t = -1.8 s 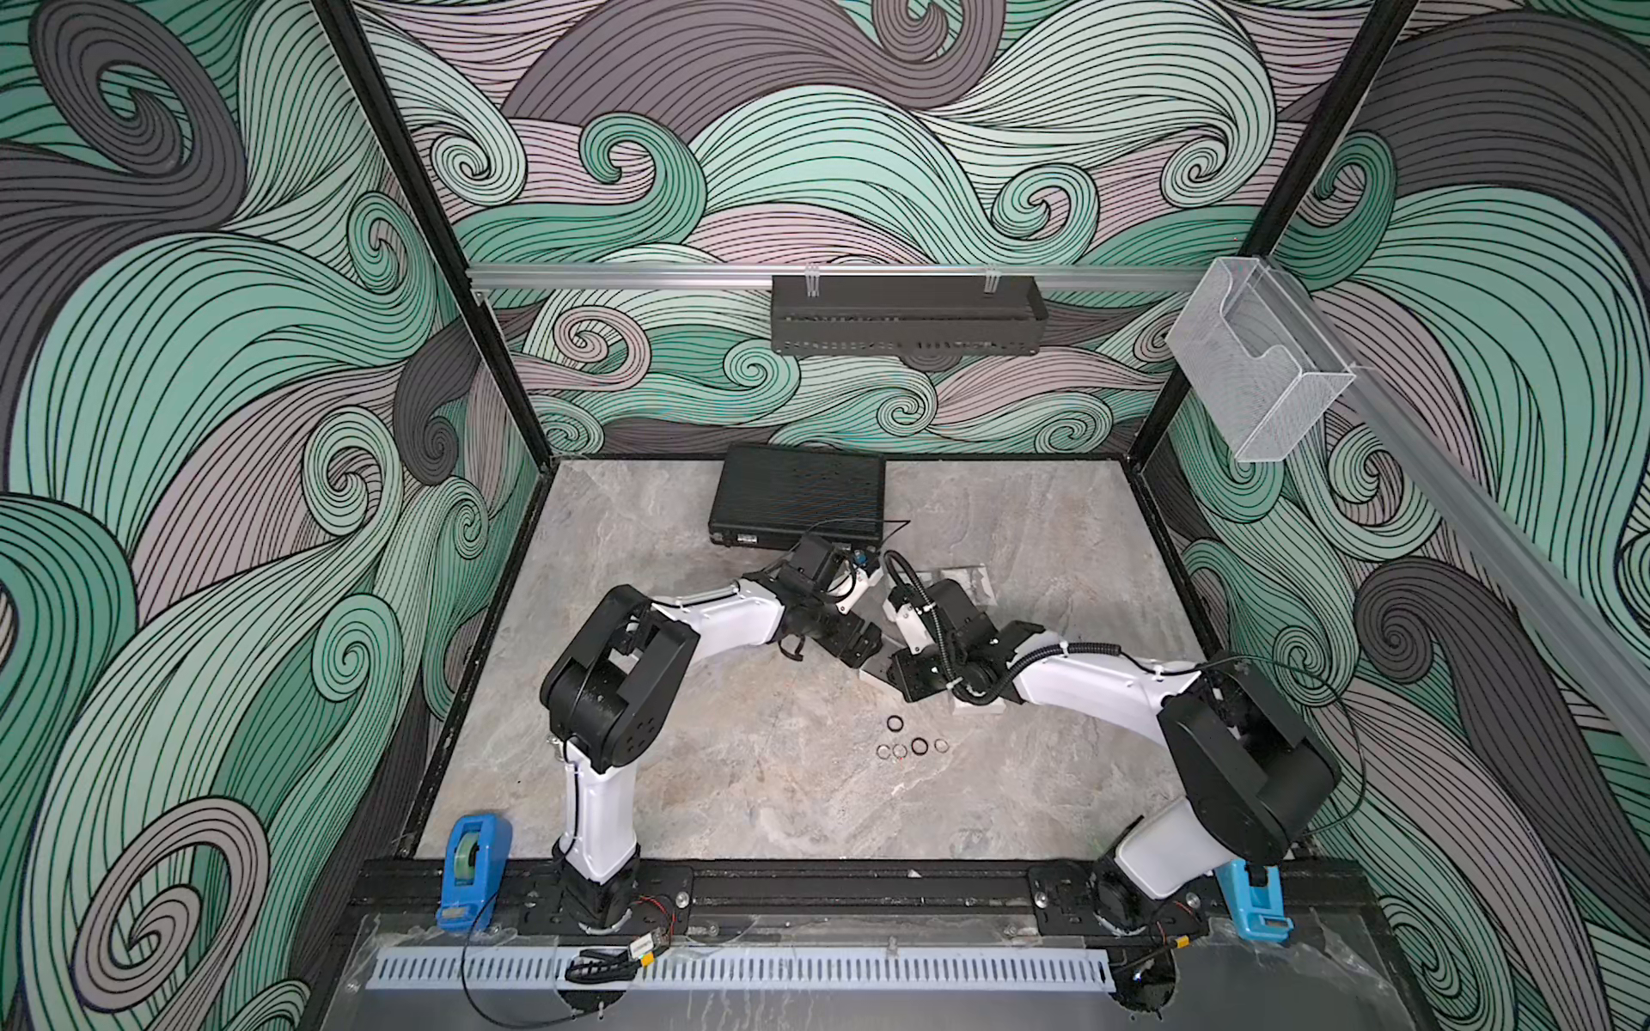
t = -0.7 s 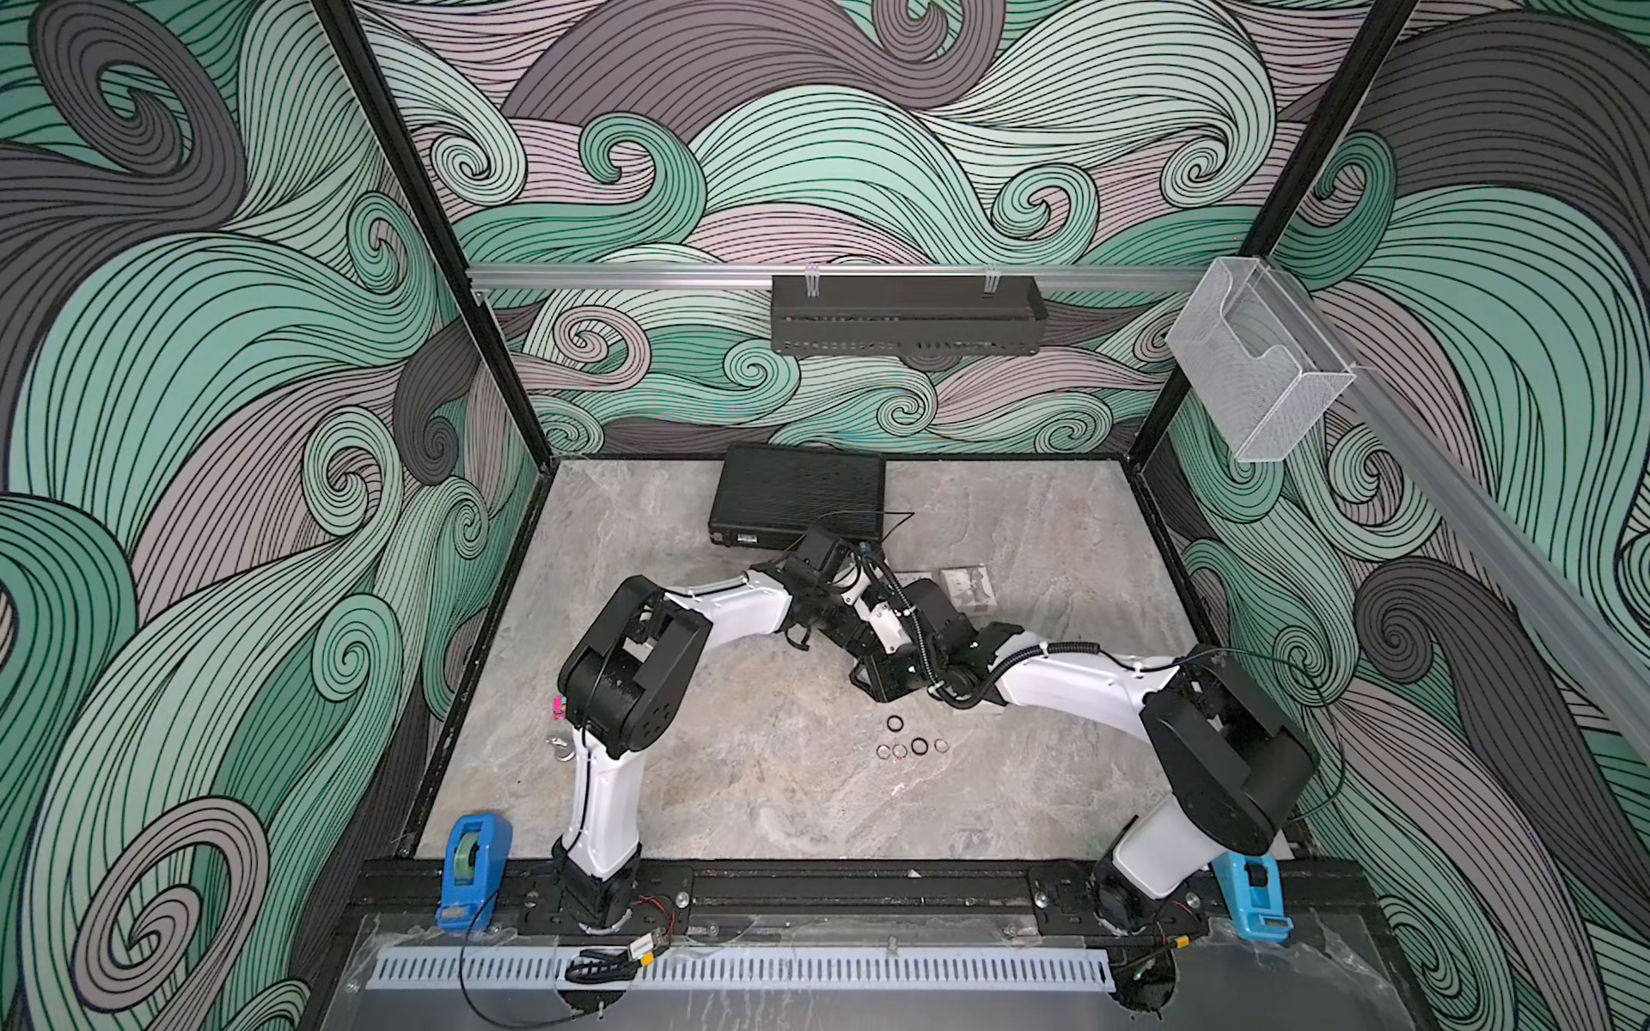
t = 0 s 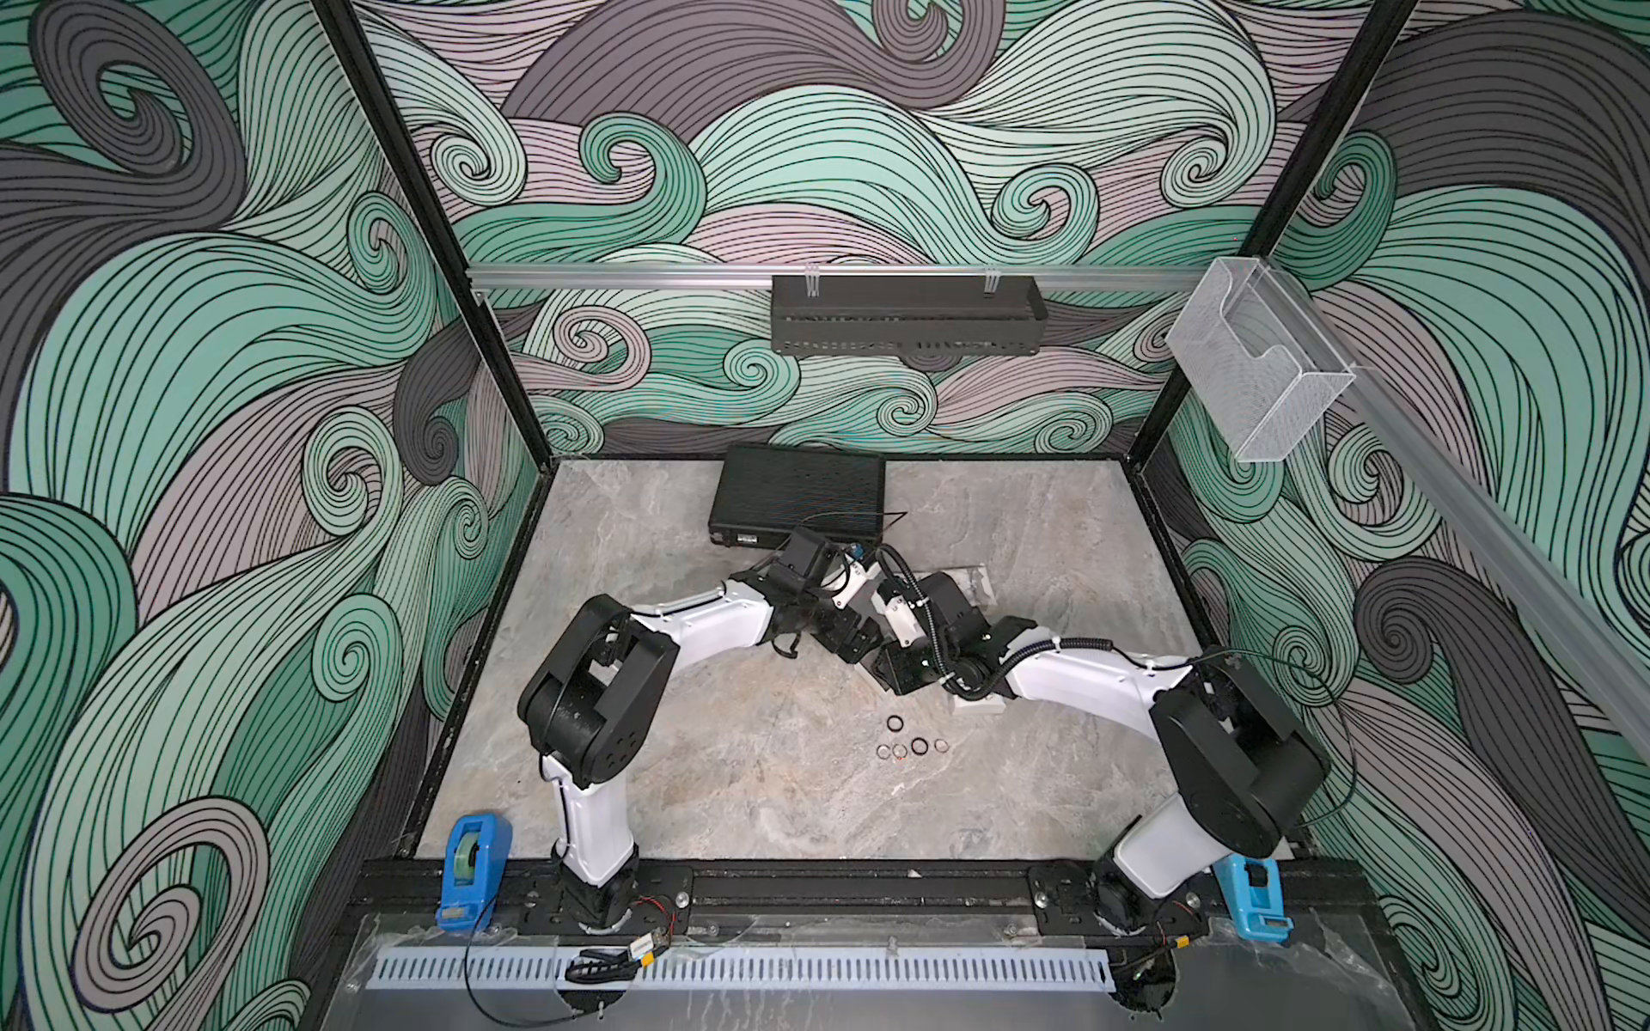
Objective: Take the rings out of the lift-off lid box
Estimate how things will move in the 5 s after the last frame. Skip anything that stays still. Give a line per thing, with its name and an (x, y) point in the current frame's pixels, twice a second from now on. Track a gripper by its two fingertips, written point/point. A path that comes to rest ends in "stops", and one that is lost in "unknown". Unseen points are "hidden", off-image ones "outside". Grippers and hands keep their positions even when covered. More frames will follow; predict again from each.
robot's left gripper: (840, 608)/(880, 642) (828, 626)/(869, 660) (827, 627)/(868, 661) (828, 630)/(869, 664) (832, 627)/(873, 659) (833, 626)/(874, 658) (833, 627)/(874, 658) (835, 618)/(877, 650) (832, 612)/(874, 645) (817, 633)/(859, 667) (817, 633)/(859, 667)
robot's right gripper: (873, 670)/(886, 665) (875, 678)/(886, 674) (877, 672)/(882, 670) (879, 671)/(881, 671) (879, 666)/(880, 665) (881, 663)/(882, 663) (879, 659)/(880, 659) (897, 664)/(898, 663) (921, 714)/(922, 714) (907, 717)/(908, 717) (906, 717)/(919, 714)

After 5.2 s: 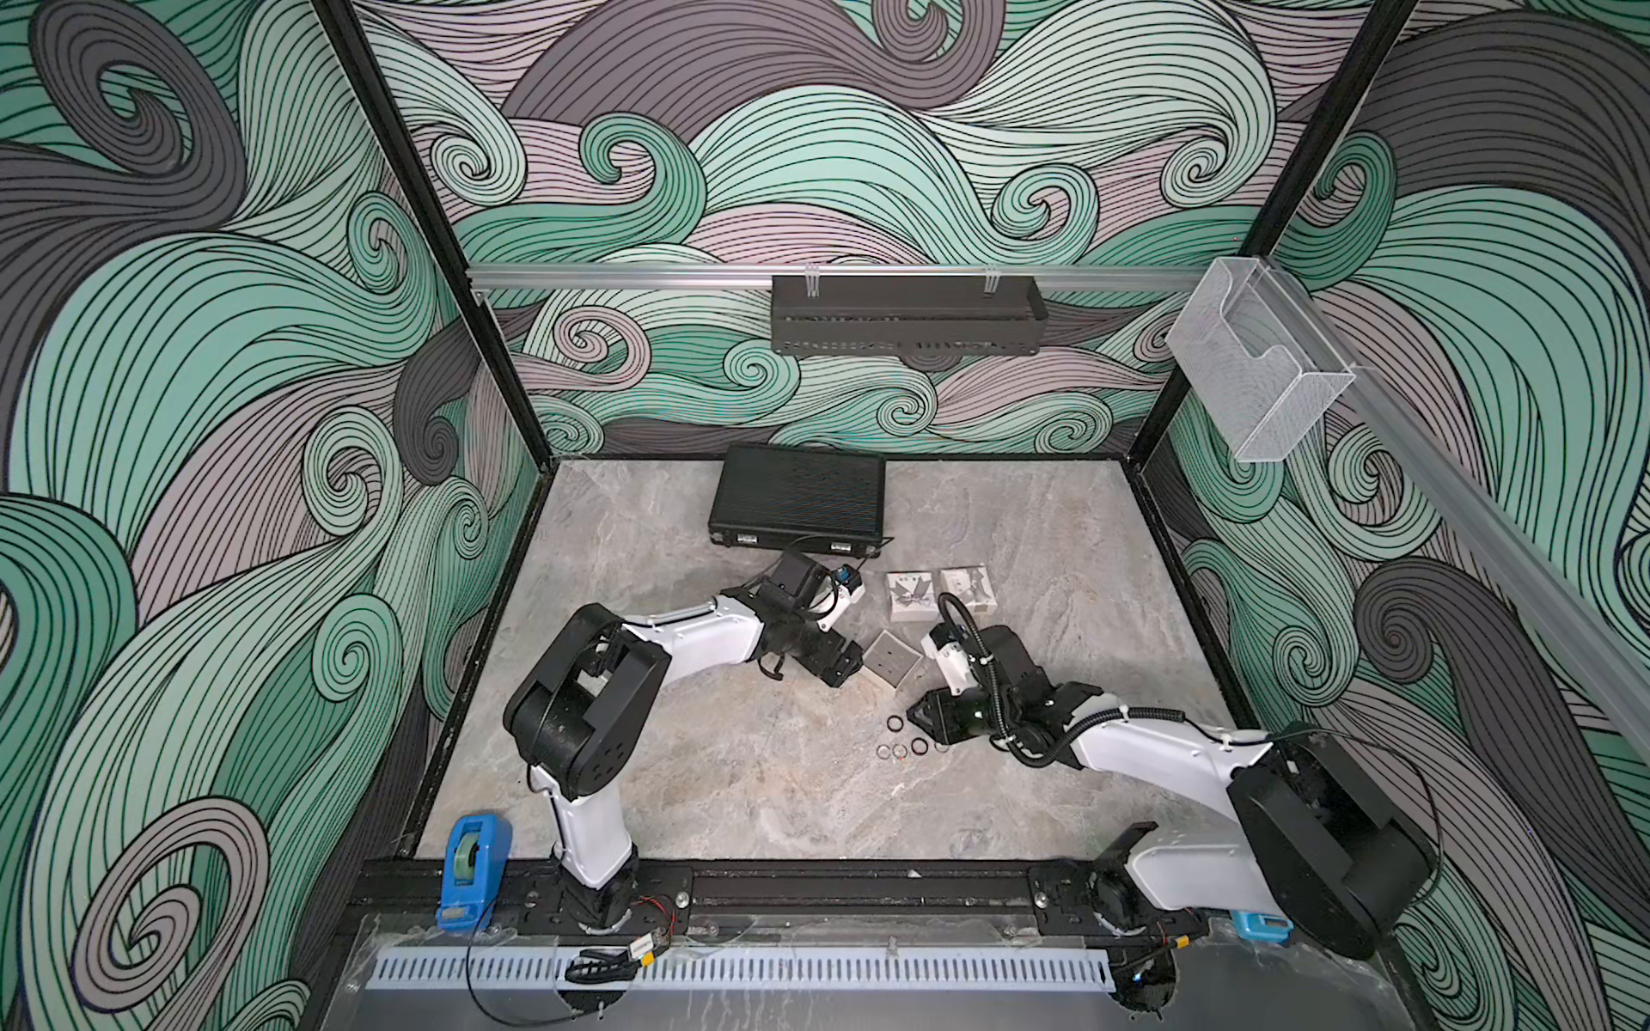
white box lid with gray bow: hidden (977, 688) (977, 688) (977, 688) (977, 688) (977, 688) (977, 688) (958, 674) (918, 644) (912, 650) (906, 656)
robot's left gripper: (817, 633)/(859, 667) (812, 632)/(855, 666) (810, 630)/(853, 664) (821, 633)/(863, 668) (830, 644)/(871, 682) (798, 641)/(843, 682) (784, 639)/(831, 681) (779, 636)/(826, 678) (792, 647)/(834, 695) stops
robot's right gripper: (908, 716)/(922, 712) (912, 693)/(962, 680) (953, 680)/(1013, 675) (952, 686)/(1013, 681) (949, 681)/(1010, 678) (945, 683)/(998, 679) (945, 682)/(989, 677) (943, 666)/(987, 656) (897, 651)/(931, 630) (884, 663)/(915, 639) (886, 668)/(917, 643)

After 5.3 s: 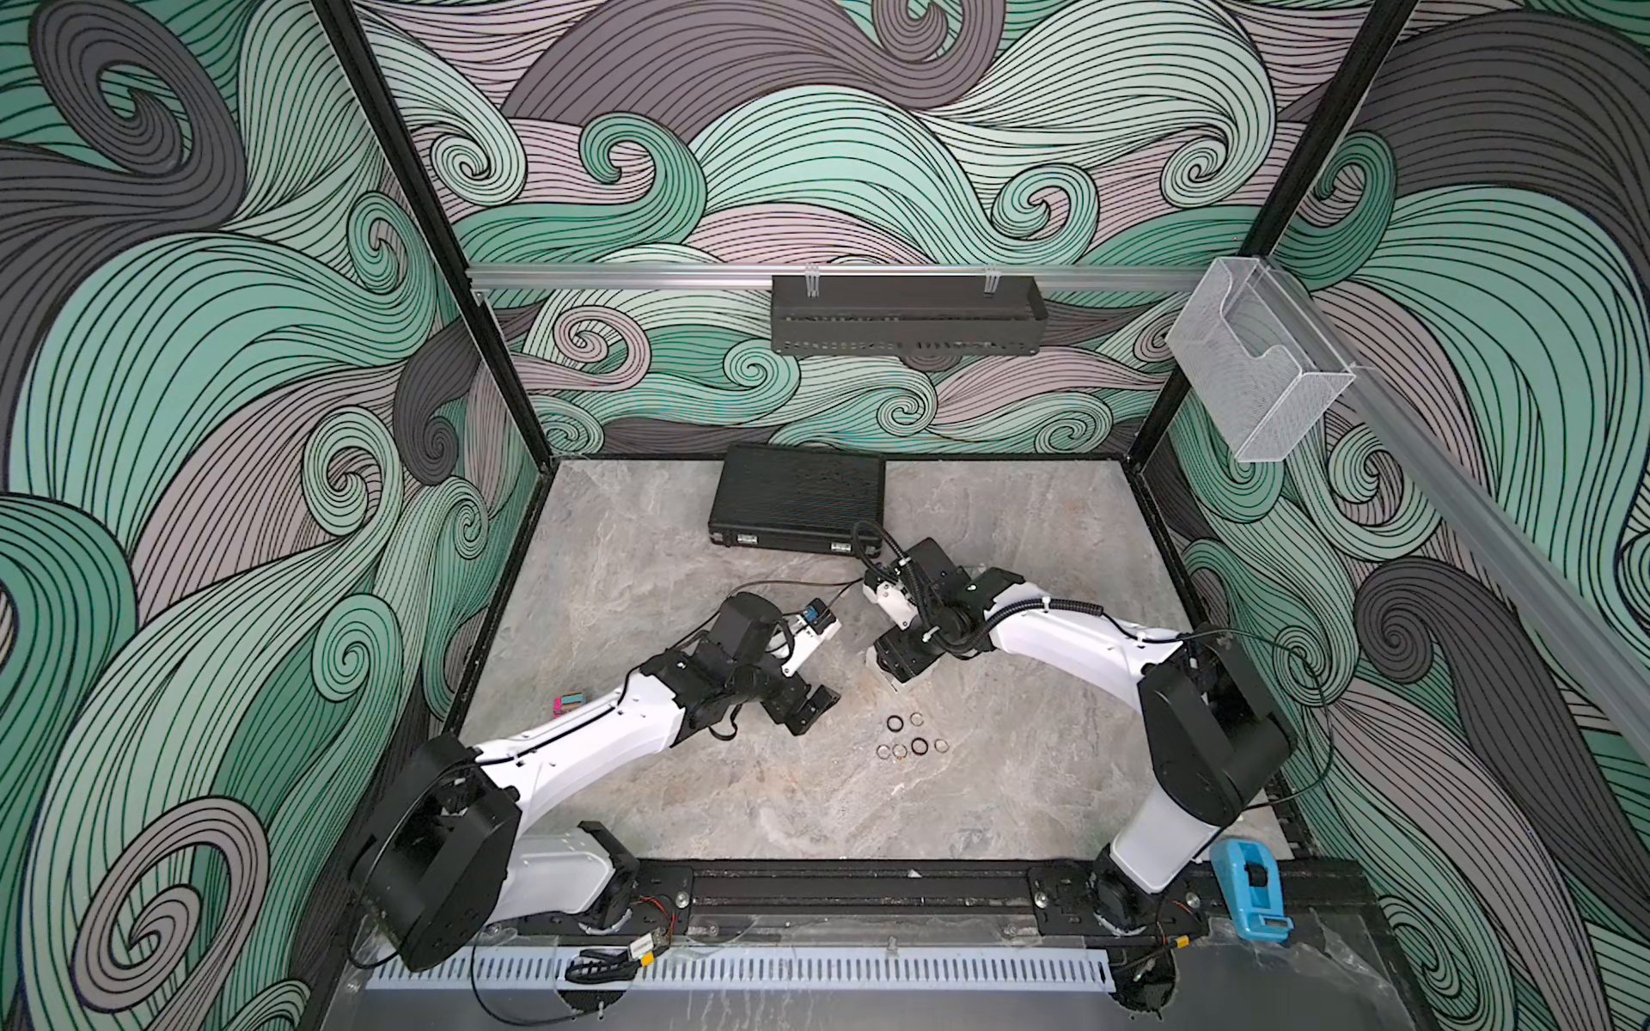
robot's left gripper: (796, 649)/(836, 698) (796, 649)/(837, 698) (797, 650)/(837, 699) (797, 648)/(837, 698) (797, 648)/(837, 698) (797, 648)/(837, 698) (798, 648)/(837, 699) (798, 648)/(837, 699) (820, 625)/(861, 669) (839, 617)/(880, 656) (843, 624)/(883, 661)
robot's right gripper: (881, 665)/(912, 640) (880, 666)/(912, 641) (882, 662)/(915, 636) (881, 663)/(914, 637) (880, 664)/(913, 639) (880, 664)/(913, 638) (881, 664)/(914, 637) (879, 667)/(916, 637) (917, 648)/(969, 628) (924, 660)/(977, 646) (921, 663)/(974, 649)

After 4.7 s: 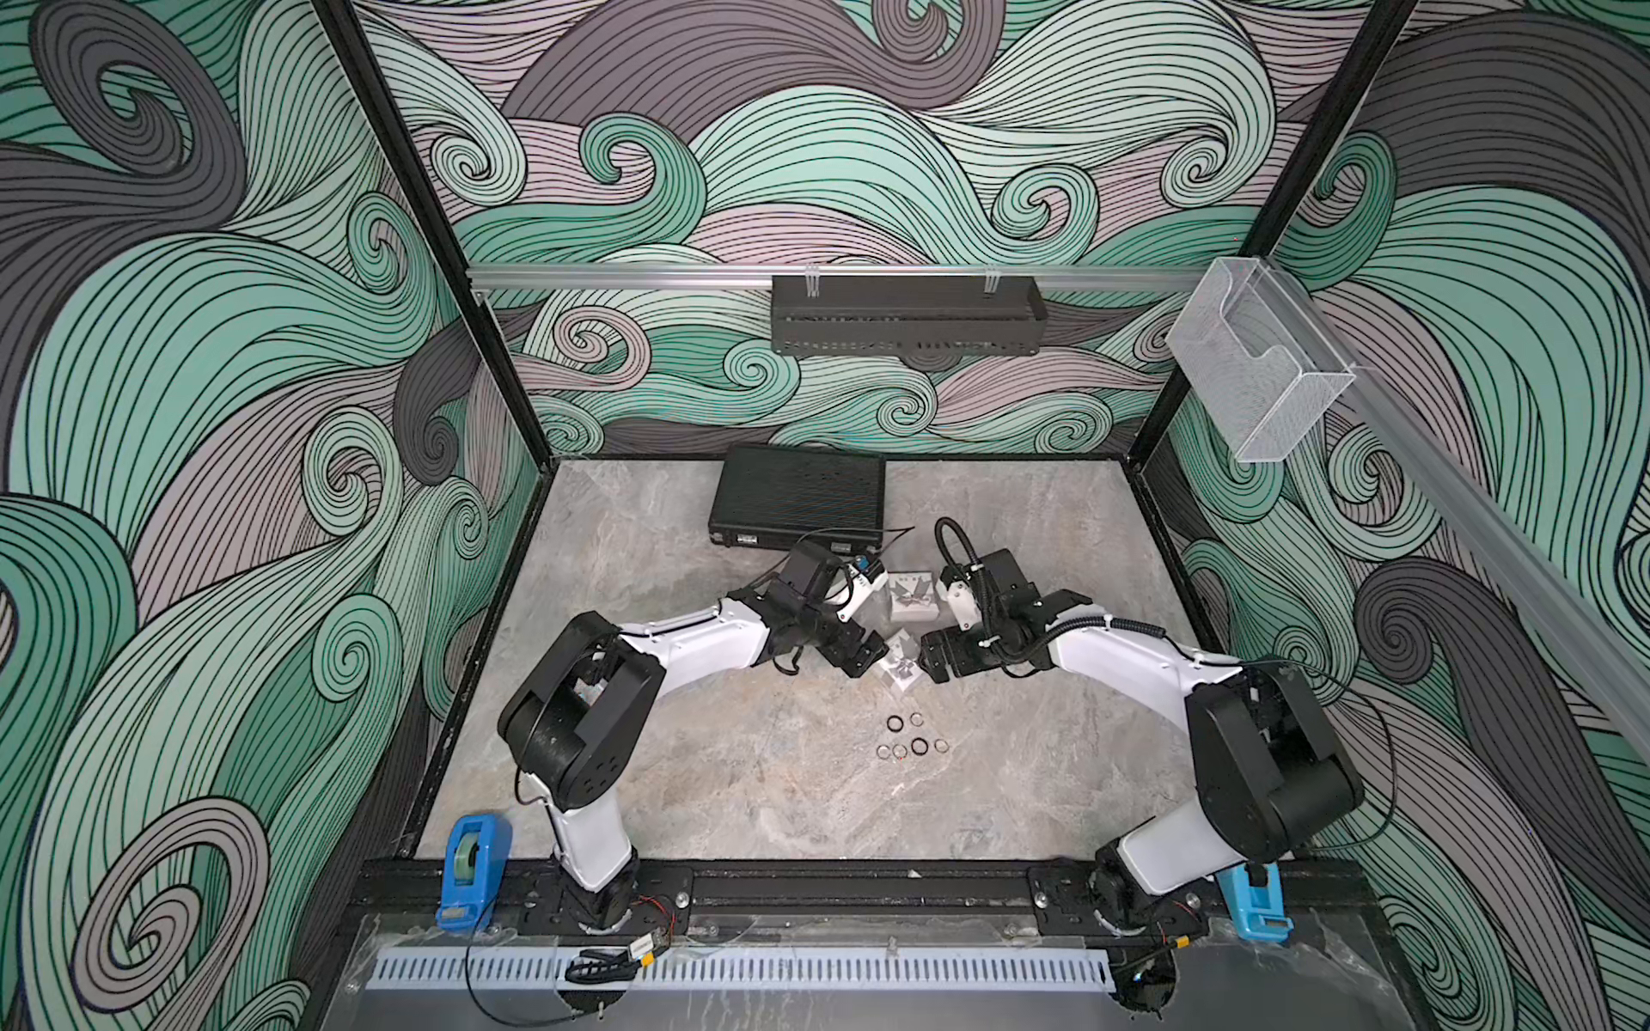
small white box base: (900, 668) (900, 668) hidden hidden hidden hidden (887, 645) (848, 606) stops
white box lid with gray bow: (900, 662) (900, 662) hidden hidden hidden hidden (887, 640) (848, 601) stops
robot's left gripper: (844, 612)/(885, 651) (843, 624)/(883, 661) (835, 621)/(876, 661) (794, 645)/(836, 695) (785, 653)/(828, 703) (780, 651)/(825, 700) (776, 647)/(823, 696) (774, 649)/(820, 698) (773, 649)/(819, 698) (753, 631)/(806, 676) (606, 582)/(679, 583)
robot's right gripper: (922, 663)/(975, 650) (921, 664)/(974, 650) (920, 661)/(972, 646) (876, 672)/(917, 639) (879, 678)/(915, 649) (876, 679)/(910, 655) (858, 640)/(894, 625) (825, 601)/(863, 595) (827, 598)/(871, 595) (824, 582)/(882, 572) (995, 566)/(1062, 564)

